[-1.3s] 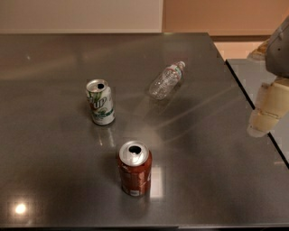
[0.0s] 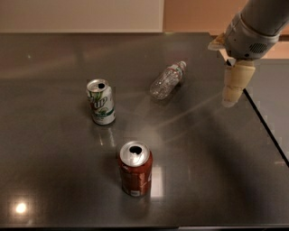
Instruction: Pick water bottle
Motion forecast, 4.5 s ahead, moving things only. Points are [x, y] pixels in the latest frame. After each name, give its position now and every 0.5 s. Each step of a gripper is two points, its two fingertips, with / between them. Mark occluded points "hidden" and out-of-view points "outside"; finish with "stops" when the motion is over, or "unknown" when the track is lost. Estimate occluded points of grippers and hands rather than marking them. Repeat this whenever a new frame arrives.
clear plastic water bottle: [167, 81] [167, 81] [167, 81] [167, 81] [167, 81] [166, 81] [166, 81] [166, 80] [168, 73] [170, 66]
robot gripper: [209, 47]/[228, 106] [194, 41]/[220, 93] [178, 40]/[212, 86] [163, 45]/[205, 86] [152, 54]/[199, 88] [153, 65]/[191, 90] [153, 76]/[183, 91] [154, 84]/[176, 91] [156, 77]/[177, 85] [158, 70]/[178, 79]

